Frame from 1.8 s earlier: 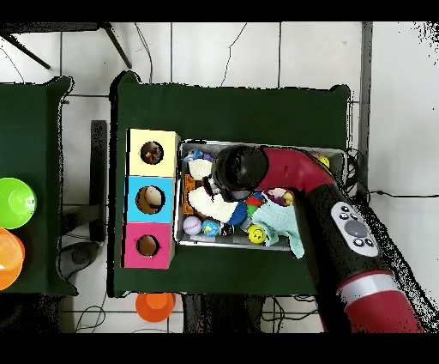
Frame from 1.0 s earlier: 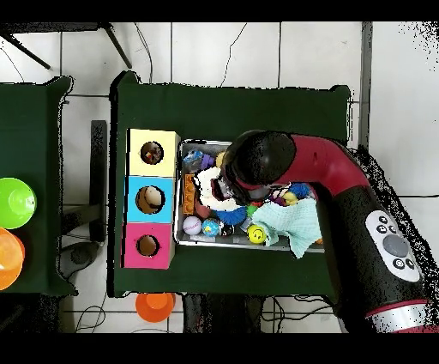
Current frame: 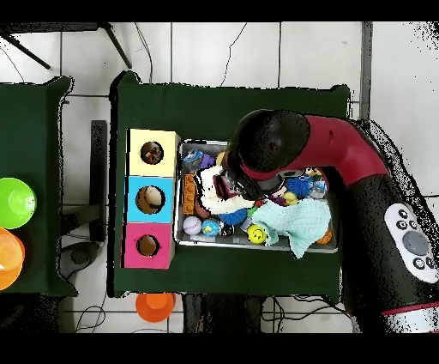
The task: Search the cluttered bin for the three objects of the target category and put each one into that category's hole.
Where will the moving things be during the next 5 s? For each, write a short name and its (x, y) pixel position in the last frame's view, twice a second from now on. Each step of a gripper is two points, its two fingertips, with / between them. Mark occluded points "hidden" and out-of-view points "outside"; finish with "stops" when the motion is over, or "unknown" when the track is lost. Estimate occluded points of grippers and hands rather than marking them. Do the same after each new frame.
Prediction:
cream cloth: (224, 190) (224, 190) (222, 177) (217, 159) (213, 157) (213, 166) (215, 165) stops
gripper: (230, 193)/(230, 193) (230, 192)/(230, 192) (227, 172)/(227, 172) (223, 155)/(223, 155) (214, 158)/(223, 153) (210, 160)/(222, 153) (222, 169)/(235, 162) (244, 183)/(256, 175) (273, 187)/(285, 179) (299, 191)/(310, 182) (319, 192)/(330, 183)

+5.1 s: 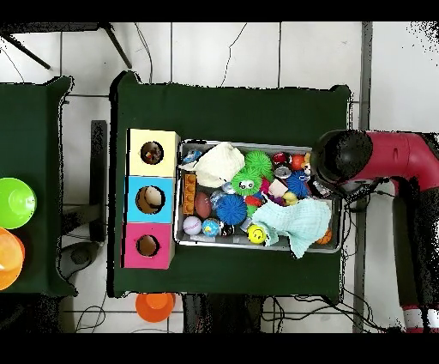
gripper: (320, 192)/(330, 183) (314, 197)/(324, 189) (306, 202)/(316, 194) (308, 207)/(317, 199) (307, 210)/(316, 202) (302, 211)/(311, 203) (301, 212)/(310, 204) (301, 212)/(310, 204) (304, 208)/(304, 208) stops

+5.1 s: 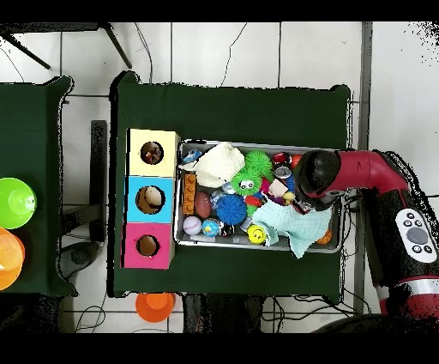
mint green cloth: (294, 223) (294, 223) (294, 223) (294, 223) (294, 223) (294, 224) (294, 224) (292, 223) (292, 225) (285, 218) (262, 190)
gripper: (305, 209)/(305, 209) (305, 209)/(305, 209) (305, 210)/(305, 210) (301, 214)/(309, 206) (303, 216)/(312, 208) (304, 219)/(313, 211) (308, 215)/(308, 215) (306, 215)/(306, 215) (306, 221)/(306, 221) (289, 206)/(289, 206) (266, 168)/(266, 168)

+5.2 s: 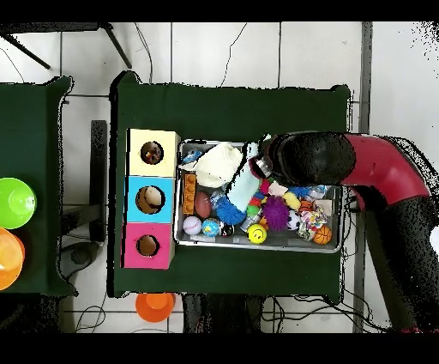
mint green cloth: (250, 174) (247, 167) (246, 161) stops
gripper: (256, 151)/(256, 151) (244, 152)/(254, 143) (238, 168)/(249, 157) (259, 194)/(269, 183) (292, 197)/(302, 187) (326, 200)/(338, 191) (334, 201)/(345, 192) (326, 202)/(336, 193) (322, 203)/(332, 195) (315, 205)/(324, 197) (310, 208)/(319, 199)

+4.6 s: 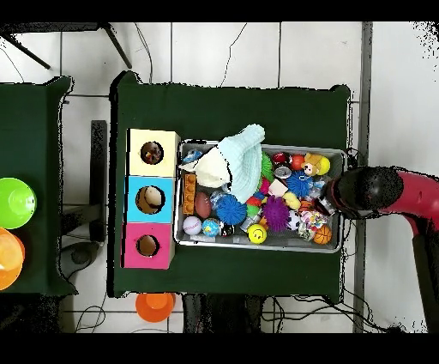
multicolored patterned plush toy: (313, 220) (313, 220) (313, 220) (313, 220) (313, 220) (313, 220) (316, 220) (317, 219) (324, 210) (322, 196) (310, 186)
gripper: (314, 206)/(323, 197) (309, 209)/(318, 200) (304, 212)/(312, 202) (299, 213)/(306, 203) (302, 217)/(310, 207) (311, 220)/(319, 211) (316, 225)/(322, 217) (321, 223)/(321, 223) (319, 215)/(319, 215) (320, 197)/(320, 197) (306, 187)/(306, 187)

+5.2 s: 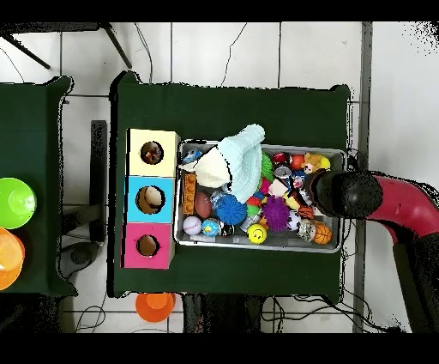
multicolored patterned plush toy: (305, 183) (283, 173) (245, 156) (193, 149) (166, 140) (164, 130) (166, 137) (164, 141) (158, 140) (155, 143) (150, 152)
gripper: (301, 185)/(301, 185) (283, 173)/(283, 173) (249, 150)/(249, 150) (196, 140)/(196, 140) (168, 136)/(168, 136) (173, 128)/(173, 128) (171, 138)/(171, 138) (167, 141)/(168, 141) (162, 138)/(163, 138) (158, 141)/(158, 141) (145, 155)/(146, 155)

